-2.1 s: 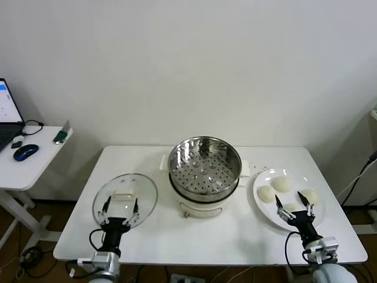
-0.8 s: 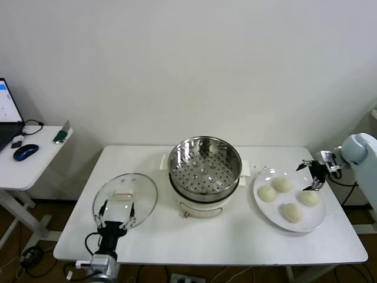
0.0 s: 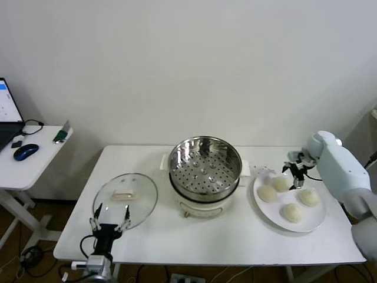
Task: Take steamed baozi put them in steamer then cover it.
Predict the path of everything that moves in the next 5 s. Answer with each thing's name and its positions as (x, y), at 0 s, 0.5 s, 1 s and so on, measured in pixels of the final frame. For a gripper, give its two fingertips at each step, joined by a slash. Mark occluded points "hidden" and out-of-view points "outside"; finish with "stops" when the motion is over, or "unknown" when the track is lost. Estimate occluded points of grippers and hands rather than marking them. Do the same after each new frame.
white baozi: (282, 184) (281, 184) (281, 183) (282, 174) (263, 139) (225, 131) (206, 142) (201, 153) (200, 157) stops
robot's left gripper: (102, 203)/(127, 205) (100, 204)/(126, 205) (100, 205)/(125, 206) (99, 205)/(125, 206) (98, 208)/(124, 208) (97, 207)/(123, 208) (96, 209)/(122, 210) (95, 211)/(121, 212) (95, 213)/(121, 214) (98, 214)/(124, 215) (99, 215)/(125, 216)
robot's right gripper: (283, 174)/(290, 191) (280, 176)/(287, 193) (280, 178)/(286, 192) (280, 163)/(288, 177) (252, 123)/(266, 134) (208, 129)/(226, 133) (194, 149)/(211, 150) (193, 158)/(212, 158) (193, 149)/(213, 151) (218, 134)/(236, 146) (270, 152)/(277, 172)

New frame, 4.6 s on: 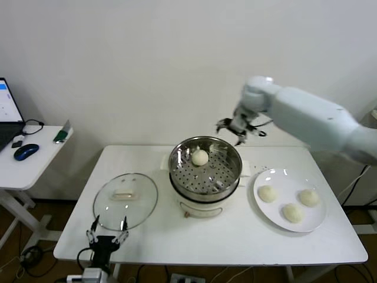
white baozi: (267, 193) (267, 193) (267, 193) (267, 193) (265, 193) (268, 183) (256, 146) (217, 137) (194, 156) (187, 170) (188, 174)
robot's left gripper: (99, 214)/(125, 215) (99, 215)/(125, 216) (96, 217)/(123, 218) (96, 219)/(122, 220) (96, 219)/(122, 220) (96, 219)/(123, 220) (103, 216)/(129, 218) stops
robot's right gripper: (230, 133)/(245, 149) (274, 158)/(281, 178) (276, 181)/(281, 199) (269, 185)/(274, 203) (266, 187)/(270, 202) (269, 177)/(273, 191) (255, 135)/(258, 150) (213, 131)/(216, 146) (190, 155)/(193, 170) (188, 165)/(192, 180) (193, 161)/(198, 179)

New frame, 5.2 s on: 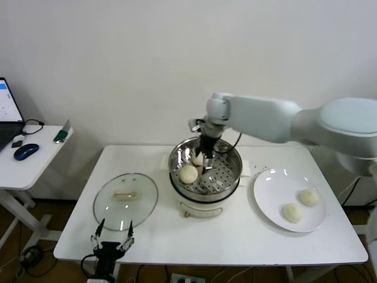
white baozi: (292, 212) (292, 212) (292, 212) (292, 212) (292, 212) (292, 208) (292, 202) (281, 167) (246, 152) (221, 166) (209, 179)
robot's left gripper: (104, 218)/(130, 220) (102, 219)/(129, 221) (101, 222)/(128, 224) (100, 225)/(127, 227) (100, 227)/(127, 229) (101, 227)/(128, 229) (103, 226)/(130, 229) (105, 227)/(131, 229) (106, 225)/(132, 228) (104, 223)/(131, 226) (101, 223)/(127, 225)
robot's right gripper: (203, 155)/(208, 173) (250, 155)/(257, 174) (290, 187)/(297, 208) (297, 201)/(304, 222) (292, 203)/(299, 224) (293, 206)/(300, 224) (290, 198)/(299, 215) (276, 160)/(291, 173) (235, 147)/(254, 155) (202, 167)/(222, 169) (203, 183)/(223, 181)

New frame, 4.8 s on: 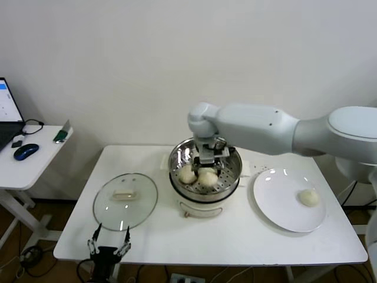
white baozi: (309, 197) (309, 197) (309, 197) (309, 197) (309, 197) (309, 197) (309, 197) (309, 197) (306, 191) (290, 167) (254, 152)
robot's left gripper: (101, 223)/(128, 225) (100, 222)/(127, 224) (100, 222)/(126, 224) (101, 219)/(127, 222) (99, 222)/(126, 224) (99, 223)/(126, 225) (99, 224)/(126, 226) (99, 225)/(125, 228) (99, 224)/(126, 227) (105, 221)/(132, 224) (112, 220)/(138, 224)
robot's right gripper: (201, 179)/(221, 178) (203, 184)/(225, 183) (207, 169)/(229, 170) (241, 141)/(256, 158) (289, 157)/(296, 177) (310, 181)/(316, 200) (311, 187)/(317, 207) (309, 190)/(316, 208) (309, 190)/(315, 205) (290, 155)/(294, 169) (250, 124)/(253, 138)

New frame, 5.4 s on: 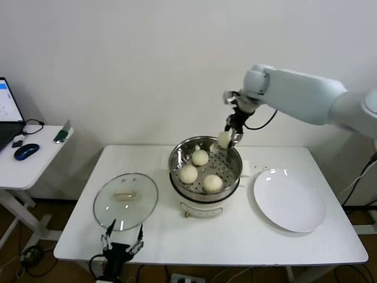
white baozi: (224, 139) (222, 151) (222, 161) (222, 165) stops
robot's left gripper: (115, 219)/(141, 223) (115, 216)/(141, 220) (116, 215)/(142, 220) (116, 214)/(142, 218) (114, 211)/(140, 215) (109, 210)/(136, 215) (108, 206)/(135, 211) (105, 194)/(128, 204) (115, 187)/(126, 202) (117, 183)/(123, 197) (120, 180)/(124, 193)
robot's right gripper: (227, 135)/(230, 149) (224, 155)/(228, 169) (224, 160)/(228, 174) (223, 155)/(227, 172) (228, 136)/(230, 155) (245, 122)/(237, 141) (263, 124)/(248, 139) (291, 136)/(270, 143) (317, 165)/(295, 165) (325, 183)/(302, 182) (331, 190)/(307, 187)

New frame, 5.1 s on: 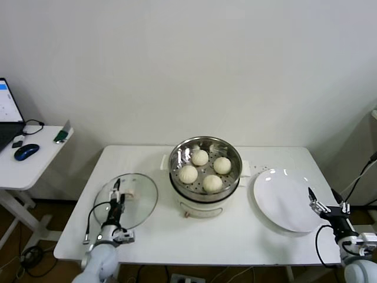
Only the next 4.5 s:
round glass lid: (125, 201) (125, 201) (122, 199) (112, 187) (104, 166) (141, 154) (182, 154) (205, 161) (206, 164) (206, 165)
robot's left gripper: (120, 179)/(124, 192) (121, 175)/(125, 185) (123, 179)/(124, 181) (110, 172)/(111, 173) (96, 144)/(97, 145) (136, 127)/(137, 129) (181, 129)/(181, 131) (206, 135)/(206, 137) (207, 140)/(207, 142) (205, 141)/(205, 143)
robot's right gripper: (333, 190)/(309, 188) (333, 195)/(310, 193) (333, 197)/(310, 195) (336, 194)/(312, 192) (329, 188)/(306, 188) (325, 186)/(302, 187) (327, 189)/(304, 190) (327, 191)/(304, 191) (325, 192)/(302, 192) (323, 191)/(301, 192)

